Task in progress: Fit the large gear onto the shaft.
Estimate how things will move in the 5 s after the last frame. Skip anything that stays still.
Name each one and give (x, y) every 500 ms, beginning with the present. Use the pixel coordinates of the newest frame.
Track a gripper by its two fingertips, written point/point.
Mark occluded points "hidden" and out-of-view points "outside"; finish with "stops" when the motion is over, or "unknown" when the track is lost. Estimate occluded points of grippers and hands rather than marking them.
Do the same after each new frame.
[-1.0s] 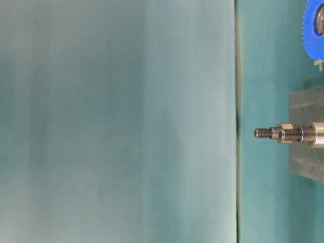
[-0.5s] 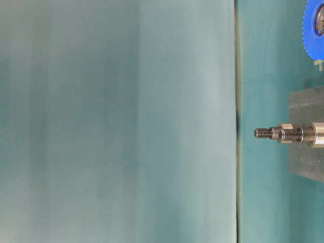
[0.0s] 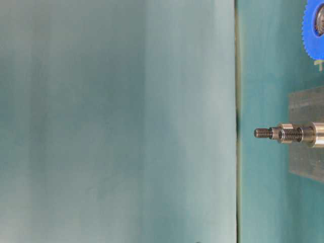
large blue gear: (318, 24) (318, 24) (318, 24) (318, 24) (313, 31) (288, 63) (263, 95) (245, 123) (252, 132) (256, 133) (265, 132)
robot's right gripper: outside (255, 3)/(242, 8) (310, 11)/(280, 16) outside/(292, 22) outside/(299, 25) (311, 23)/(295, 24) (229, 83)/(222, 78) (233, 126)/(225, 118) (242, 136)/(234, 129) (243, 129)/(235, 123) (241, 133)/(232, 125)

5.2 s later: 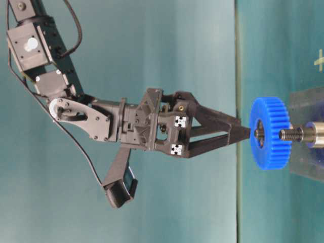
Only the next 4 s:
robot's right gripper: (241, 134)/(230, 123) (248, 133)/(235, 124) (260, 128)/(244, 120) (254, 121)/(240, 113) (209, 63)/(201, 64) (192, 28)/(186, 34) outside/(171, 5) outside outside

